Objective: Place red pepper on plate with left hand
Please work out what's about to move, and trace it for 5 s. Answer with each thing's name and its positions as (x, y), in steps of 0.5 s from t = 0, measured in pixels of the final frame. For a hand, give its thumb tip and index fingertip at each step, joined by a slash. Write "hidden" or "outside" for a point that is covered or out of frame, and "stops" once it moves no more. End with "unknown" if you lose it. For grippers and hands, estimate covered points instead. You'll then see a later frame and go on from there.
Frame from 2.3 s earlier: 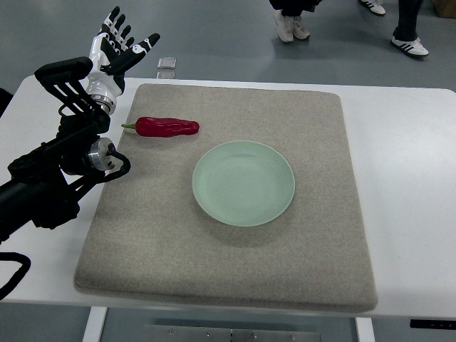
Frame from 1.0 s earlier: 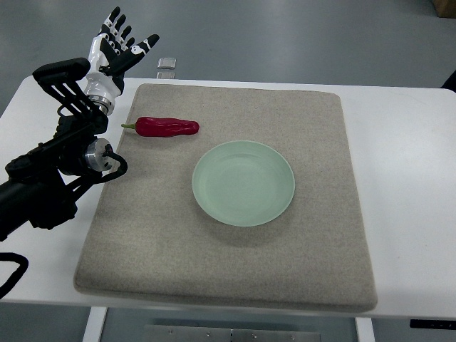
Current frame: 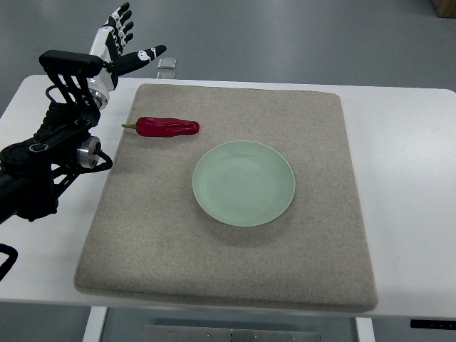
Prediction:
black and white robot hand: (165, 48)/(128, 4) (160, 76)/(142, 27) (155, 103)/(157, 50) (152, 127)/(168, 70) (154, 131)/(170, 81) (157, 135)/(172, 91) (159, 138)/(172, 100) (161, 138)/(173, 106) (164, 138)/(173, 113) (165, 138)/(172, 116) (165, 138)/(175, 118)

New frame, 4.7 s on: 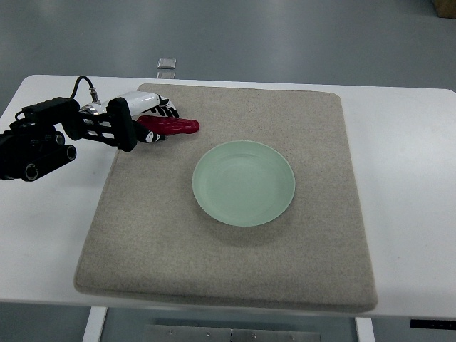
red chili pepper: (165, 125) (165, 126) (167, 125) (171, 124) (177, 118) (186, 112) (194, 106) (227, 120) (239, 141) (241, 154) (243, 161)
black and white robot hand: (165, 138)/(172, 116) (166, 137)/(177, 119) (168, 136)/(178, 118) (173, 134)/(182, 118) (181, 127)/(188, 111) (190, 121)/(197, 105) (199, 114)/(205, 99) (230, 128)/(239, 112) (243, 149)/(252, 134) (244, 163)/(253, 148) (246, 171)/(255, 156)

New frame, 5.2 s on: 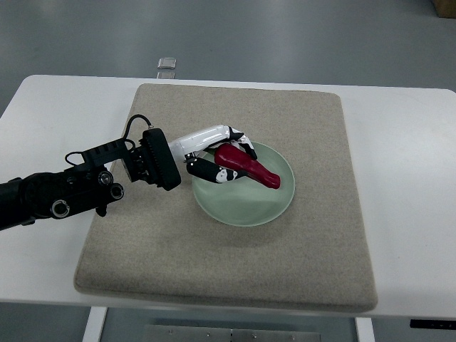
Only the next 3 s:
black and white robot hand: (247, 173)/(256, 158) (250, 170)/(259, 155) (249, 172)/(262, 148) (227, 111)/(219, 67) (199, 58)/(171, 2) (156, 45)/(120, 13) (130, 43)/(96, 29)

